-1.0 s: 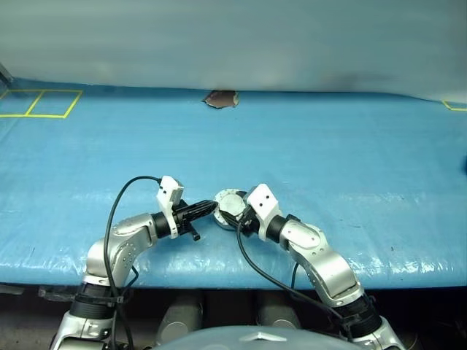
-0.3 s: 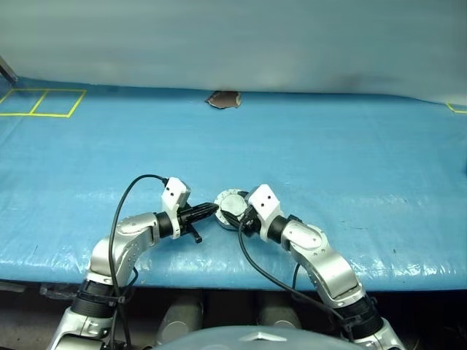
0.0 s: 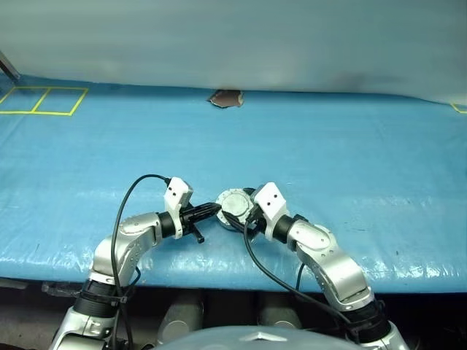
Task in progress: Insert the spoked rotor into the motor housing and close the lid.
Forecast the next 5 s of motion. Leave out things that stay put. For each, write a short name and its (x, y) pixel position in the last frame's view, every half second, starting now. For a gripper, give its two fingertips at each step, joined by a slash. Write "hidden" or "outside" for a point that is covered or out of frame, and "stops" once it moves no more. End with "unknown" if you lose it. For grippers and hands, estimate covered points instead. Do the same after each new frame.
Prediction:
round silver motor housing with lid: (236, 209) (237, 209) (237, 209) (236, 209) (234, 208) (239, 181) (243, 152) (230, 160) (222, 166) (217, 173) (184, 171)
left gripper: (220, 205)/(221, 207) (222, 205)/(223, 207) (221, 205)/(222, 207) (220, 205)/(221, 207) (217, 205)/(218, 208) (210, 190)/(212, 187) (204, 172)/(207, 163) (217, 173)/(225, 159) (223, 172)/(232, 157) (221, 175)/(228, 161) (189, 173)/(193, 159)
right gripper: (222, 211)/(243, 189) (258, 195)/(280, 196) (251, 202)/(258, 210) (245, 210)/(247, 219) (244, 208)/(246, 218) (252, 183)/(254, 194) (259, 157)/(259, 170) (247, 163)/(248, 176) (239, 168)/(241, 181) (247, 158)/(249, 171) (246, 164)/(253, 173)

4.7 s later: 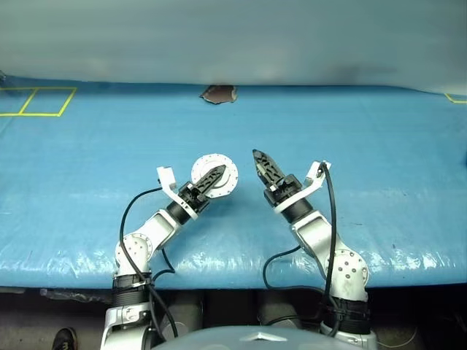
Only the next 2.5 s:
round silver motor housing with lid: (215, 176) (164, 168) (133, 164) (129, 167) (123, 170) (123, 171)
left gripper: (219, 179)/(225, 165) (170, 170)/(171, 156) (132, 165)/(129, 150) (93, 164)/(84, 148) (177, 159)/(193, 171) (212, 184)/(227, 212)
right gripper: (253, 149)/(255, 163) (242, 174)/(251, 179) (234, 202)/(249, 195) (233, 207)/(248, 198) (256, 194)/(273, 183) (261, 201)/(276, 187)

